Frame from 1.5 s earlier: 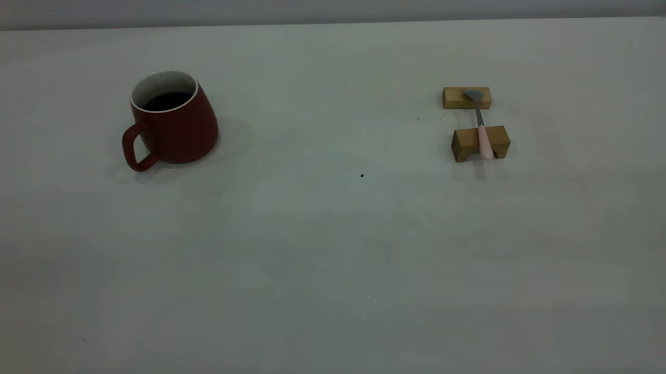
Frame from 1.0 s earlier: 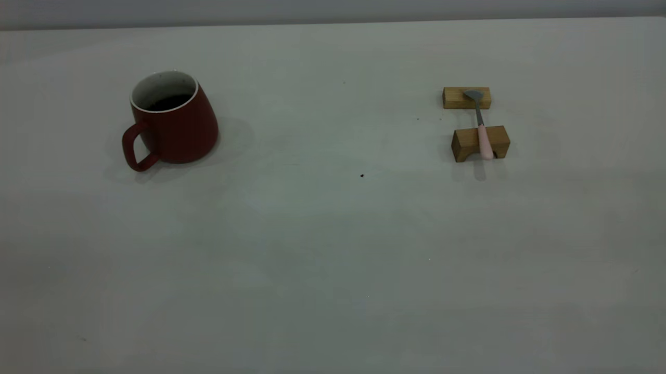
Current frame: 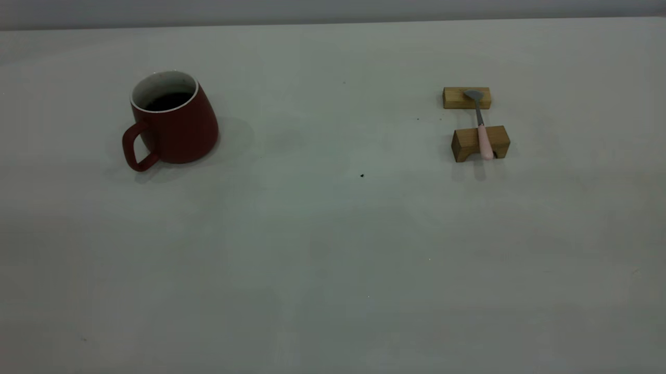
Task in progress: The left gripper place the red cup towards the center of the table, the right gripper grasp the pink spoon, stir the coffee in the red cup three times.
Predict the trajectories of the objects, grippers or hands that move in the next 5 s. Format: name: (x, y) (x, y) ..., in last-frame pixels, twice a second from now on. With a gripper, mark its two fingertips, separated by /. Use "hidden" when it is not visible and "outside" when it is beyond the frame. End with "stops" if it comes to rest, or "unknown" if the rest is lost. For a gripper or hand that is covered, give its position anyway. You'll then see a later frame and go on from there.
red cup: (173, 121) (173, 121) (173, 121) (173, 121) (173, 121) (179, 118) (213, 120) (255, 123) (285, 125) stops
robot's left gripper: outside outside (2, 67)/(56, 82) (82, 114)/(124, 130) (124, 134)/(154, 149) (144, 136)/(154, 141) (170, 137)/(180, 143) (222, 144)/(232, 152) (253, 147)/(262, 155) (249, 146)/(270, 163) (224, 74)/(260, 102)

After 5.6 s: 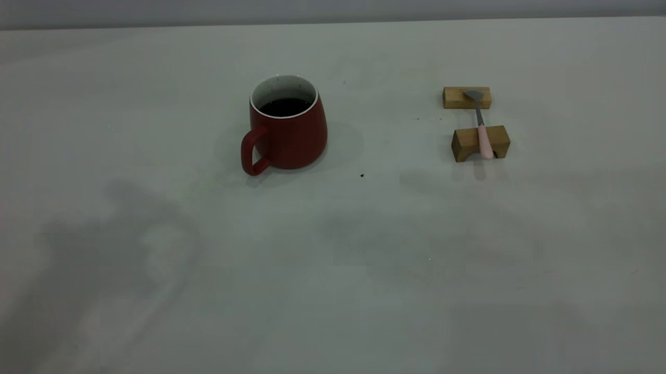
robot's right gripper: outside outside outside outside outside outside outside (577, 120)/(636, 116) (475, 150)/(520, 141) (459, 154)/(499, 143) (471, 155)/(517, 140)

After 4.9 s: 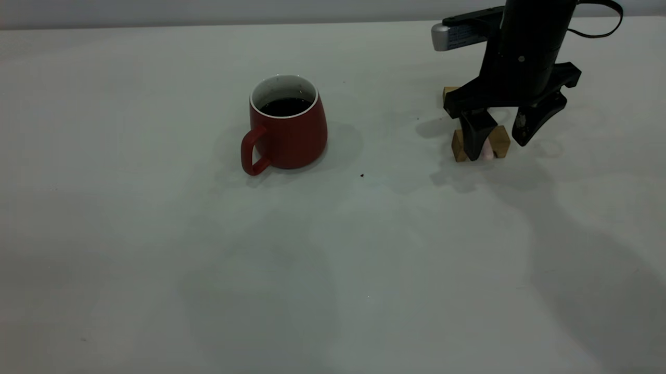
pink-handled spoon: (481, 126) (481, 126) (482, 115) (452, 31) (333, 6) (268, 42) (264, 86) (283, 87) (262, 81) (264, 97) (282, 88)
robot's right gripper: (471, 155)/(517, 141) (470, 164)/(514, 151) (494, 157)/(510, 152) (464, 56)/(475, 57) outside outside/(217, 5) (232, 60)/(231, 69) (259, 61)/(258, 69) (241, 51)/(241, 61) (235, 70)/(234, 79) (251, 60)/(253, 70)

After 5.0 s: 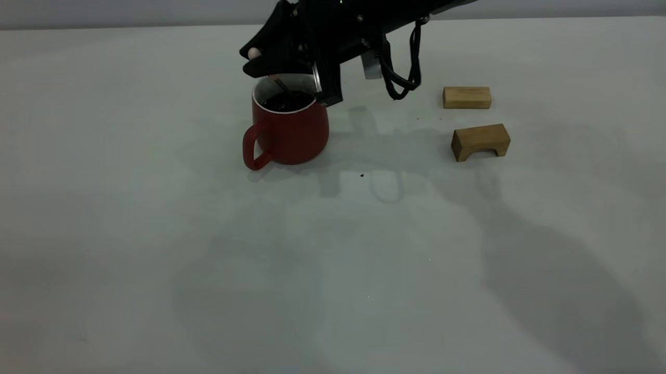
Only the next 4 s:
pink-handled spoon: (282, 88) (282, 92) (277, 98) (272, 104) stops
robot's right gripper: (251, 60)/(253, 70) (250, 62)/(252, 75) (234, 30)/(254, 81) outside outside outside outside outside outside

